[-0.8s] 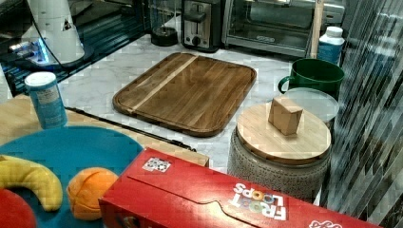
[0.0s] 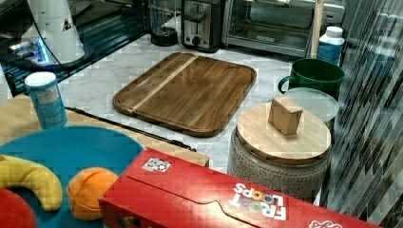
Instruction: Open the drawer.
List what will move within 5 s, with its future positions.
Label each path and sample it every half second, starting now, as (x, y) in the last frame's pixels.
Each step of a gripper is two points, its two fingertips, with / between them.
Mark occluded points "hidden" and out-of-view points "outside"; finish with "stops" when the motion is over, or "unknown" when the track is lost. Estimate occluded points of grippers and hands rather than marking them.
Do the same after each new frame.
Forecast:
black gripper with blue fingertips: outside outside (187, 33)/(207, 24) (174, 52)/(195, 43) (161, 72)/(183, 61) (159, 92)/(180, 80) (150, 111)/(171, 98) (128, 127)/(153, 118) (127, 131)/(153, 123) (131, 132)/(156, 124) (133, 132)/(158, 124)

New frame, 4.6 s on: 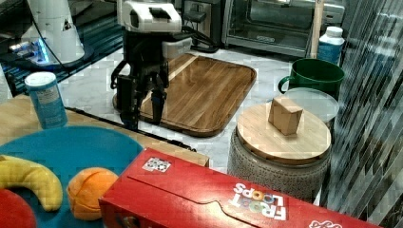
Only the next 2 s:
wooden drawer with black handle: (106, 155) (106, 155) (106, 155) (118, 143) (139, 123)
black gripper with blue fingertips: (132, 132)/(157, 124) (133, 132)/(159, 124) (134, 132)/(161, 124) (152, 122)/(176, 114) (181, 105)/(201, 98)

